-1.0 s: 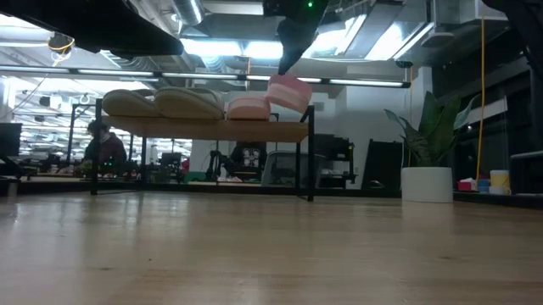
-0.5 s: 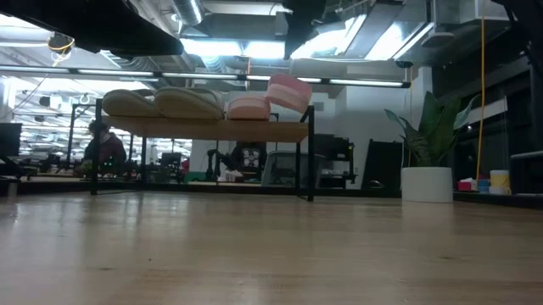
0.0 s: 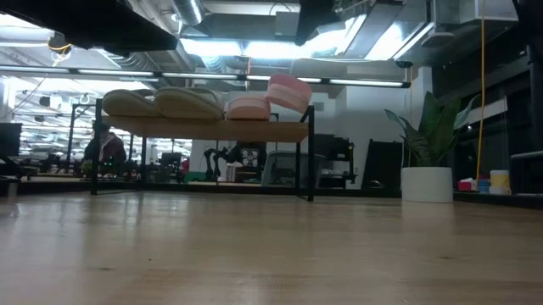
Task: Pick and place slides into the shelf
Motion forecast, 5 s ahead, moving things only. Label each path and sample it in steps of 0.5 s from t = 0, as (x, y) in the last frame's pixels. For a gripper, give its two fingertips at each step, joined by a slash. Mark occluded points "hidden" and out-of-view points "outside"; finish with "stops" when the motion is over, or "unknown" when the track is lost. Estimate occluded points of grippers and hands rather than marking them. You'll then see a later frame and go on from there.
robot's left gripper: (177, 46)/(175, 44) (150, 23)/(147, 21) outside outside outside (165, 42)/(165, 40) (146, 55)/(146, 54) (141, 74)/(140, 73) stops
robot's right gripper: (298, 46)/(299, 45) (313, 45)/(315, 44) (316, 35)/(316, 36) (350, 15)/(347, 18) outside outside (440, 11)/(432, 15) (459, 23)/(449, 28) (473, 36)/(461, 40) (468, 56)/(458, 59) (469, 50)/(458, 55)

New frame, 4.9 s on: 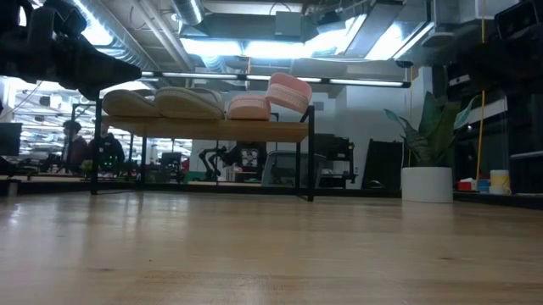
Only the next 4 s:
robot's right gripper: (469, 47)/(458, 52) (451, 50)/(443, 54) (440, 73)/(434, 76) (434, 77)/(429, 80) stops

